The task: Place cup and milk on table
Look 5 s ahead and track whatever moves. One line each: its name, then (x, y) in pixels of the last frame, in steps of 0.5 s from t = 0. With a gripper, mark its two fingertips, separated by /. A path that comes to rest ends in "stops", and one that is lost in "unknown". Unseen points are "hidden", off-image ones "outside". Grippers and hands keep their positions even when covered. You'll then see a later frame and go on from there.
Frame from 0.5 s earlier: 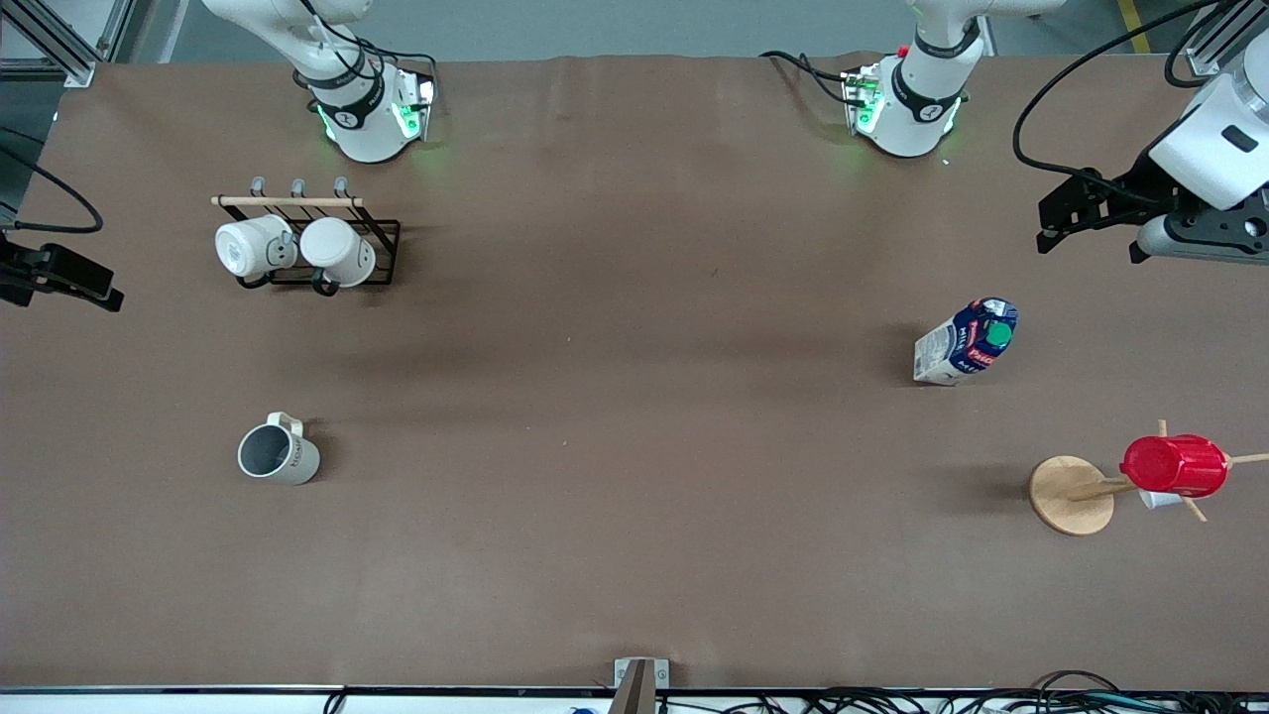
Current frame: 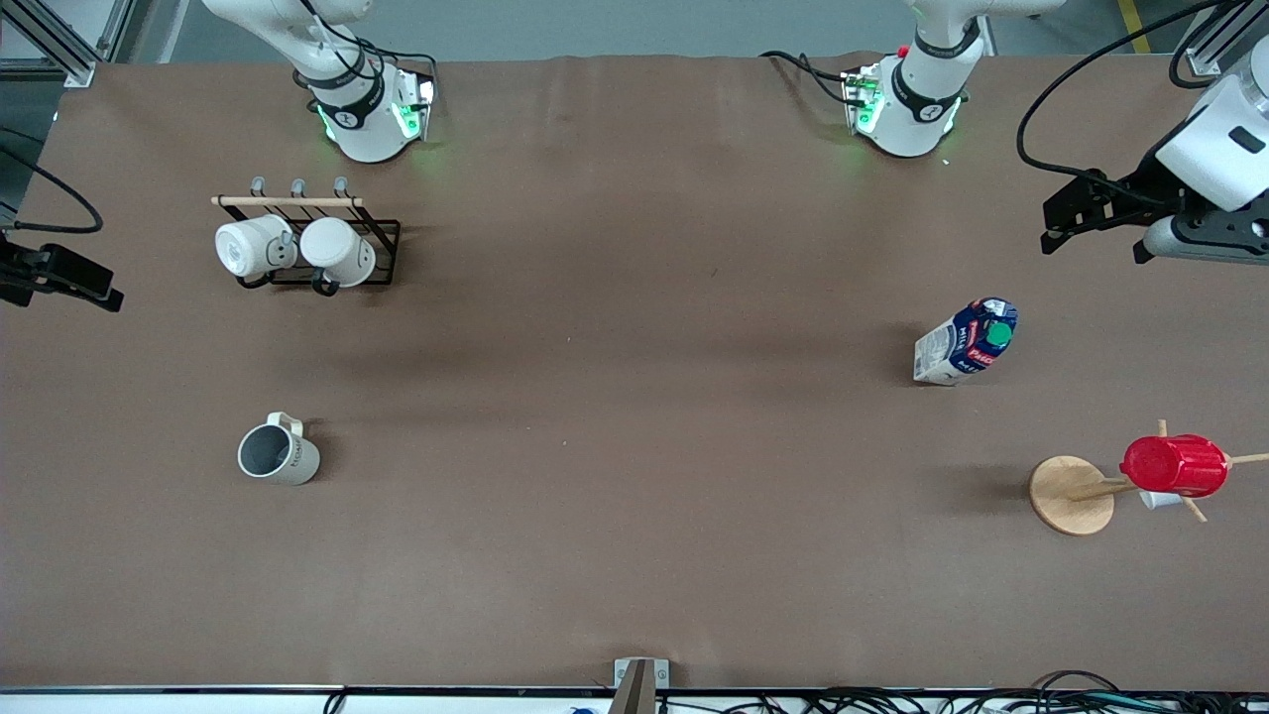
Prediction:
grey mug: (280, 450) (280, 450) (280, 450) (280, 450) (280, 450) (283, 448) (312, 431) (421, 399) (580, 366) (617, 361) (618, 358)
blue and white milk carton: (964, 343) (964, 343) (964, 343) (964, 343) (964, 343) (964, 343) (962, 344) (955, 348) (939, 353) (872, 349) (782, 344)
robot's left gripper: (1046, 249)/(1131, 258) (1051, 252)/(1134, 260) (1032, 303)/(1105, 306) (988, 328)/(1052, 335) (970, 334)/(1029, 341) (967, 334)/(1024, 341) (977, 337)/(1012, 342) (987, 338)/(1010, 341) (967, 343)/(992, 348) (894, 334)/(919, 341) (799, 327)/(824, 334)
robot's right gripper: (34, 298)/(116, 303) (43, 336)/(123, 340) (128, 418)/(189, 415) (194, 447)/(249, 442) (230, 449)/(275, 445) (255, 449)/(262, 448) (253, 432)/(256, 432) (412, 387)/(415, 388) (567, 355)/(569, 356) (593, 351)/(596, 352) (594, 342)/(609, 347)

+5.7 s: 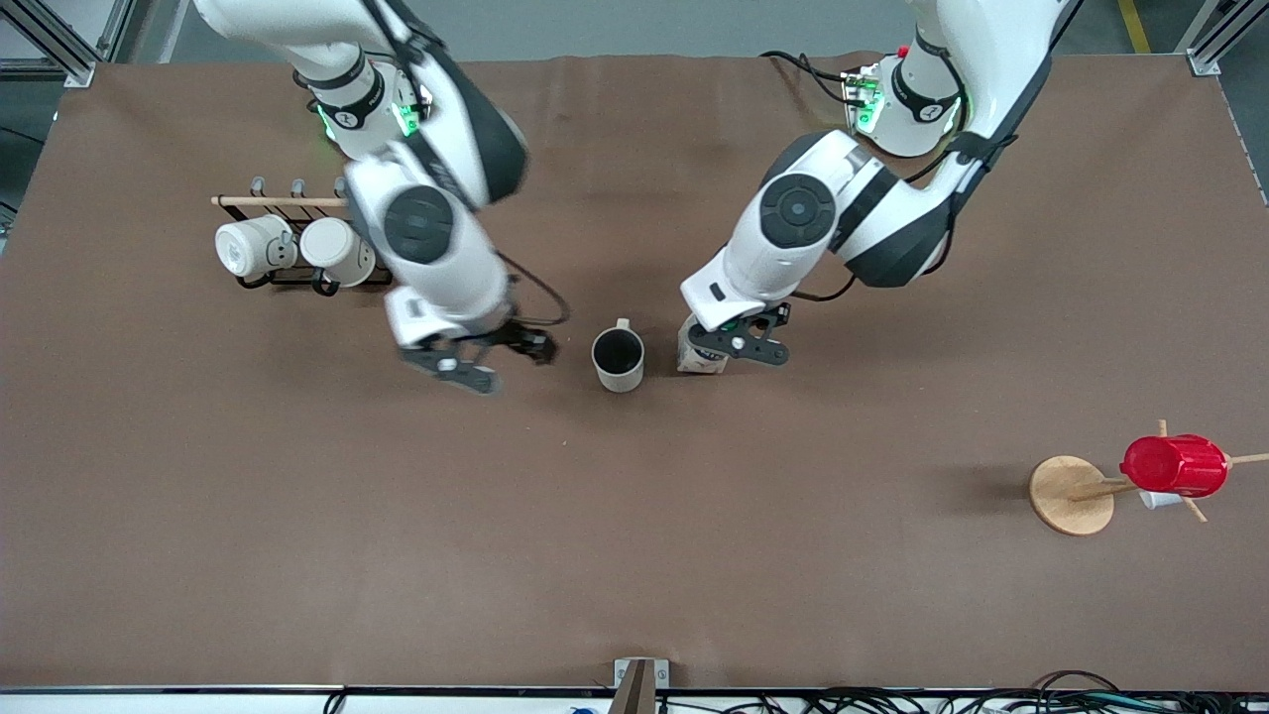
blue and white milk carton: (706, 335) (686, 340) (680, 344) stops
robot's left gripper: (714, 318)/(737, 324) (691, 330)/(714, 335) (682, 330)/(705, 336) (678, 326)/(701, 332) (668, 322)/(713, 334) (679, 325)/(740, 338) (790, 325)/(862, 332) (925, 305)/(1006, 297) (1001, 251)/(1085, 243) (1051, 218)/(1139, 217) (1053, 243)/(1140, 241)
robot's right gripper: (486, 335)/(541, 357) (204, 338)/(273, 351) (58, 296)/(140, 303) (60, 285)/(139, 295) (68, 280)/(145, 291) (76, 280)/(154, 288) stops

